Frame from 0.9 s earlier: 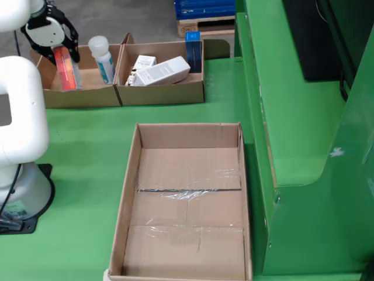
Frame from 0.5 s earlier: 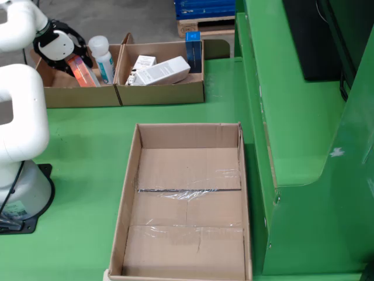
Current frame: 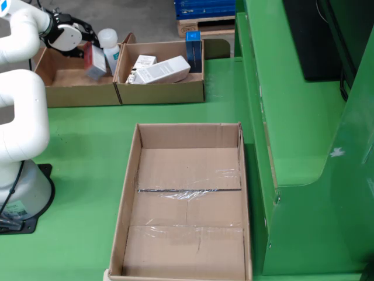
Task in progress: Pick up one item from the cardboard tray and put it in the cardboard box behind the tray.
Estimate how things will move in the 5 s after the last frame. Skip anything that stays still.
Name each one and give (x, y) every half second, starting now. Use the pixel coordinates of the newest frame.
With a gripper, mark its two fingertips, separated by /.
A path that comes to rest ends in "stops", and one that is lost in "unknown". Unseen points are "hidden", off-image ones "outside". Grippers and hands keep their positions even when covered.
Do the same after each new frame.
small orange carton: (95, 61) (88, 48) (82, 35) (96, 64) (102, 78) stops
robot's right gripper: (88, 55)/(98, 46) (85, 38)/(95, 30) (79, 34)/(95, 22) (73, 36)/(96, 18) (70, 37)/(96, 17) (70, 37)/(96, 17) (70, 37)/(96, 17) (80, 37)/(105, 14) (91, 22)/outside (85, 17)/outside (85, 19)/(113, 3)

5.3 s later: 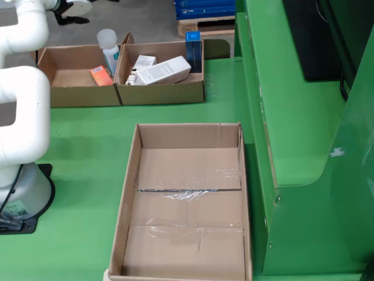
robot's right gripper: (85, 20)/(113, 4) (87, 24)/(114, 8) (87, 24)/(114, 8) (87, 24)/(114, 8) (87, 24)/(114, 8) (92, 25)/(119, 8) (93, 23)/(122, 11) (94, 23)/(122, 11) (94, 24)/(123, 15) (95, 26)/(123, 18) (95, 26)/(123, 19)

